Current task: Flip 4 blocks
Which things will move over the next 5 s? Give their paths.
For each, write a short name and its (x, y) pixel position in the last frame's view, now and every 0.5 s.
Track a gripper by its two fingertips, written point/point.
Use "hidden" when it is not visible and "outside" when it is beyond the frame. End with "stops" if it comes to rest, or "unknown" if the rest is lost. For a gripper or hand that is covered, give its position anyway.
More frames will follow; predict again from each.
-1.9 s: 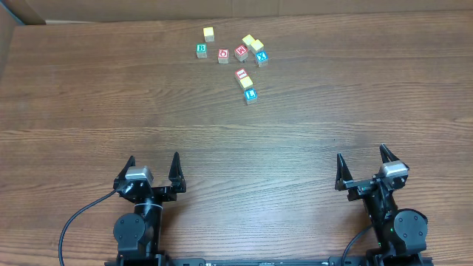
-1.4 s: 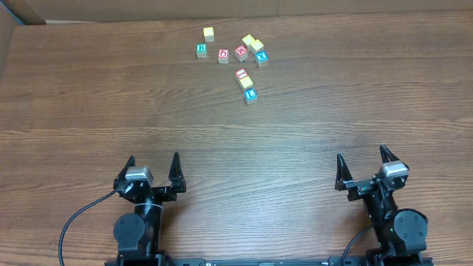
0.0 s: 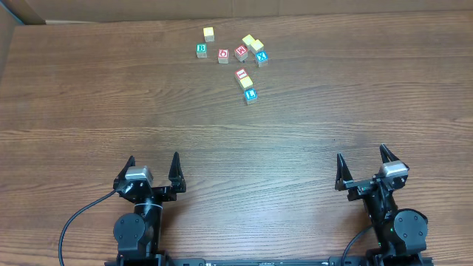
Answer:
robot's right gripper: (339, 154)/(380, 146) (339, 154)/(380, 146) (339, 154)/(380, 146) (335, 155)/(373, 145) (366, 162)/(414, 145) (361, 122)/(409, 107) (319, 77)/(357, 81) (283, 81)/(291, 83) (244, 97)/(253, 96) (242, 60)/(258, 58) (237, 36)/(262, 33)

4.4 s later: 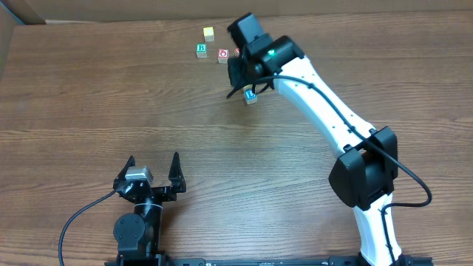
red M block: (241, 53) (241, 53) hidden (241, 53) (241, 53) (241, 53) (233, 61) hidden hidden (233, 61) (233, 61)
yellow block: hidden hidden hidden hidden (248, 42) (248, 42) (243, 61) (243, 61) (244, 60) hidden (242, 55)
yellow block: hidden hidden hidden hidden (256, 47) hidden (249, 69) (249, 69) (248, 69) hidden (247, 66)
yellow block with green letter face: (246, 84) (246, 84) (246, 84) (246, 84) (246, 84) (246, 84) (246, 84) hidden hidden hidden (245, 75)
robot's right gripper: (236, 70)/(250, 68) (240, 36)/(265, 34) (239, 41)/(262, 39) (241, 35)/(260, 33) (248, 1)/(264, 0) (247, 35)/(260, 34) (242, 56)/(249, 56) (252, 57)/(268, 57) (229, 115)/(243, 113) (248, 89)/(255, 89) (254, 70)/(273, 69)

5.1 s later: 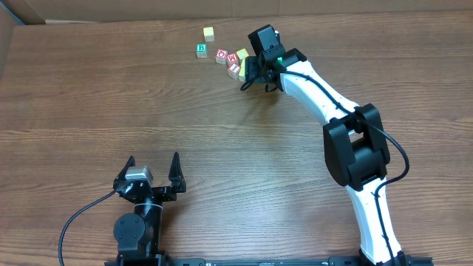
robot's right gripper: (251, 70)/(272, 69) (236, 72)/(257, 75) (241, 75)/(258, 77) (244, 74)/(258, 76) (247, 77)/(255, 78) (253, 71)/(262, 71) (264, 132)/(274, 132) (249, 151)/(275, 151) (257, 140)/(284, 139) (263, 130)/(282, 134) (267, 133)/(280, 136)

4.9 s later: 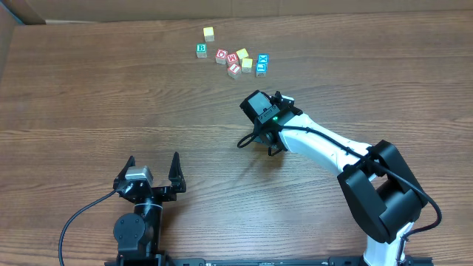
robot's right gripper: (267, 132)/(279, 135) (267, 135)/(277, 137) (266, 138)/(275, 139) (266, 145)/(275, 146) (258, 147)/(279, 147) (258, 67)/(289, 70) (258, 56)/(285, 60) (258, 67)/(279, 69) (261, 70)/(273, 70) (267, 66)/(275, 66) (240, 128)/(251, 126)

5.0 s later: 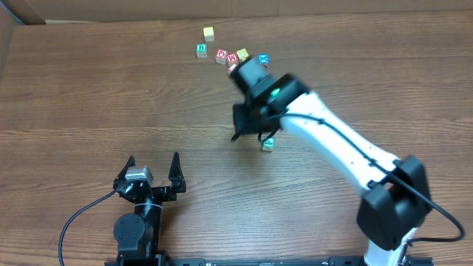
blue L block: hidden (246, 157) (245, 160) hidden hidden hidden hidden hidden (257, 152) stops
robot's right gripper: (240, 128)/(251, 126) (235, 148)/(260, 145) (241, 155)/(241, 155) (239, 161)/(240, 161) (240, 152)/(241, 152) (243, 161)/(243, 161) (247, 153)/(249, 153) (247, 141)/(248, 141) (273, 107)/(273, 107) (267, 127)/(267, 127) (266, 136)/(266, 136)

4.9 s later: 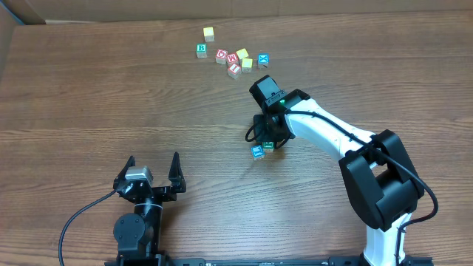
robot's right gripper: (267, 135)/(267, 135) (267, 138)/(267, 138) (266, 141)/(266, 141) (273, 131)/(273, 131) (280, 144)/(280, 144) (275, 147)/(275, 147) (273, 149)/(278, 149) (270, 85)/(290, 88) (260, 47)/(284, 47) (255, 57)/(275, 55) (260, 60)/(270, 59)

